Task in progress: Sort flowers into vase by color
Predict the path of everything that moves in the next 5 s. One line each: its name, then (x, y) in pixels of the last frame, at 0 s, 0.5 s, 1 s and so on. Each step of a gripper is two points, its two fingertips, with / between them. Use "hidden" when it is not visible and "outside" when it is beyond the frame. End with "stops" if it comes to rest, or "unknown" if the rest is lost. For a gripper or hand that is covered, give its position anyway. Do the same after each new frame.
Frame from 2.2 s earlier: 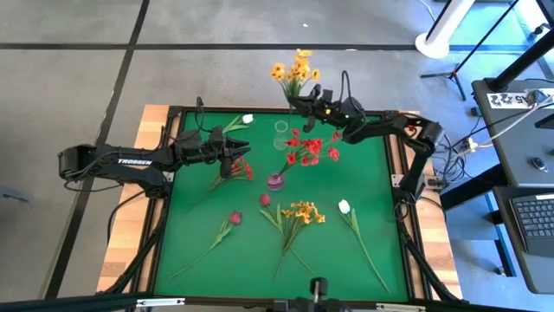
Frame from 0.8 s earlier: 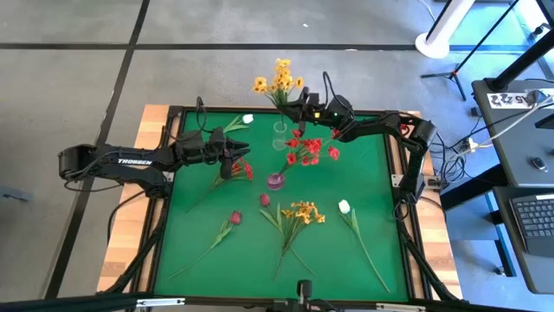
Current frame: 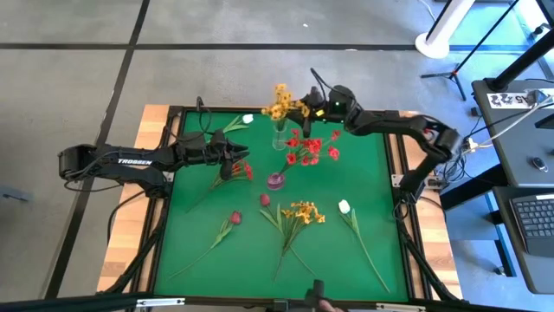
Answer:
white tulip: (226, 132) (226, 132) (226, 132) (226, 132) (226, 132) (226, 132) (231, 95) (237, 91) (248, 103) (261, 100) (274, 98)
robot's left gripper: (248, 149)/(249, 154) (245, 142)/(247, 147) (228, 124)/(232, 128) (225, 118)/(232, 125) (222, 129)/(229, 136) (220, 133)/(224, 137) (228, 99)/(228, 99) (241, 104)/(241, 104) (255, 111)/(255, 111) (271, 101)/(271, 101) (279, 100)/(279, 100)
robot's right gripper: (285, 115)/(287, 105) (310, 116)/(315, 104) (330, 132)/(334, 122) (332, 158)/(336, 146) (349, 143)/(354, 131) (365, 132)/(370, 120) (366, 133)/(372, 121) (358, 128)/(366, 118) (355, 112)/(363, 103) (349, 102)/(356, 95) (345, 106)/(351, 98)

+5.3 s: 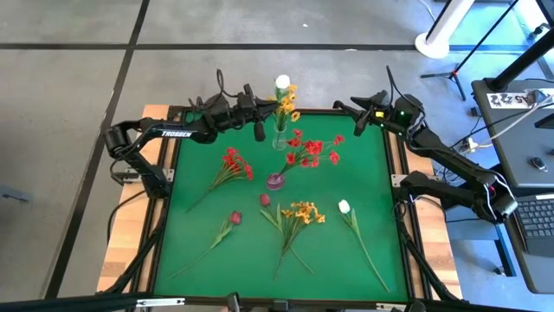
white tulip: (281, 96) (273, 109) (268, 114) stops
white tulip: (357, 234) (357, 234) (357, 234) (357, 234) (357, 234) (357, 234) (357, 234) (358, 215) (359, 195) (360, 176) (338, 146)
robot's left gripper: (280, 104)/(280, 104) (276, 103)/(280, 110) (252, 97)/(259, 107) (226, 111)/(233, 120) (231, 131)/(237, 140) (232, 131)/(238, 140) (237, 137)/(243, 146) (241, 149)/(247, 158) (241, 148)/(247, 157) (247, 142)/(252, 152) (262, 136)/(265, 148)
robot's right gripper: (345, 106)/(351, 98) (345, 106)/(351, 98) (349, 107)/(356, 99) (363, 123)/(370, 115) (361, 164)/(367, 157) (356, 208)/(362, 201) (358, 232)/(364, 224) (352, 236)/(359, 228) (352, 229)/(353, 228) (354, 175)/(355, 174) (372, 113)/(372, 113)

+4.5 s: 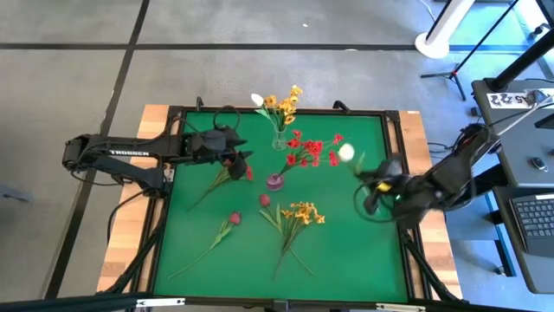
white tulip: (360, 176) (338, 146) (316, 117) (292, 107) (279, 112) (279, 113) (279, 113) (274, 111) (265, 116) (254, 122) (252, 120)
robot's left gripper: (247, 142)/(252, 152) (262, 136)/(265, 148) (264, 123)/(265, 136) (261, 113)/(263, 126) (269, 109)/(272, 123) (282, 110)/(285, 123) (284, 117)/(284, 118) (282, 117)/(282, 117) (264, 121)/(264, 121) (259, 126)/(259, 126) (264, 123)/(264, 123)
robot's right gripper: (354, 175)/(355, 174) (372, 113)/(372, 113) (320, 108)/(320, 108) (286, 109)/(286, 108) (279, 111)/(279, 110) (279, 113)/(279, 113) (279, 115)/(279, 112) (293, 121)/(295, 103) (316, 124)/(322, 105) (331, 124)/(338, 109) (343, 122)/(353, 111)

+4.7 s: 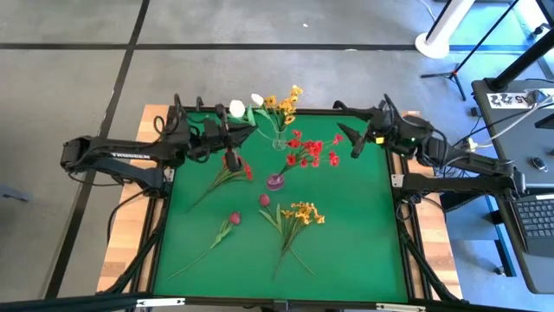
white tulip: (249, 122) (254, 118) (259, 114) (261, 110) (263, 106) (273, 105) (277, 106) (279, 108) (282, 111) stops
robot's left gripper: (257, 126)/(257, 126) (265, 117)/(265, 117) (265, 116)/(265, 116) (267, 116)/(267, 116) (266, 110)/(266, 110) (275, 111)/(275, 111) (277, 110)/(277, 110) (282, 115)/(282, 115) (282, 117)/(283, 118) stops
robot's right gripper: (338, 123)/(346, 110) (348, 116)/(360, 107) (345, 119)/(356, 109) (343, 123)/(351, 114) (343, 123)/(351, 114) (337, 125)/(344, 116) (334, 125)/(341, 116) stops

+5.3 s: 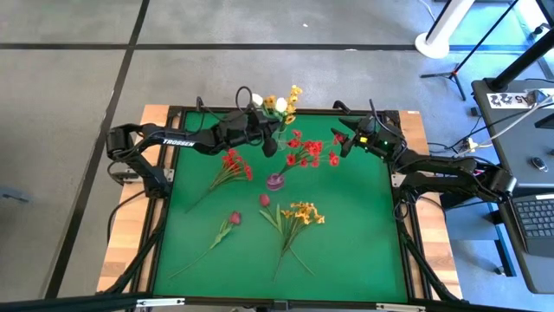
white tulip: (280, 118) (278, 133) stops
robot's left gripper: (282, 122)/(283, 123) (278, 124)/(282, 130) (269, 123)/(274, 131) (251, 131)/(255, 139) (227, 145)/(233, 152) (222, 145)/(229, 151) (221, 150)/(227, 156) (226, 155)/(232, 161) (225, 158)/(230, 164) (214, 164)/(219, 168) (212, 177)/(218, 182)

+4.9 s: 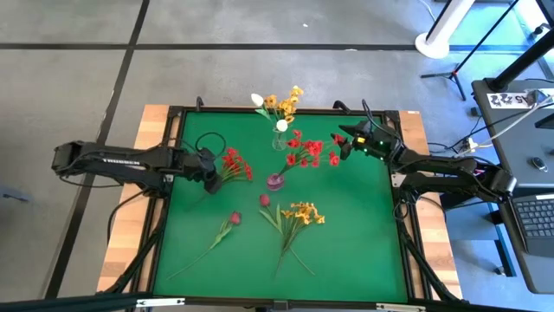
red flower bunch: (228, 172) (228, 172) (228, 171) (231, 164) (241, 147) (242, 137) (243, 138) (248, 142) (268, 143) (275, 142) (277, 143)
robot's left gripper: (212, 174)/(218, 179) (210, 182)/(216, 188) (209, 182)/(215, 188) (215, 179)/(216, 179) (238, 162)/(238, 163) (248, 156)/(248, 156) (246, 156)/(246, 156) (256, 160)/(256, 160) (276, 159)/(276, 159) stops

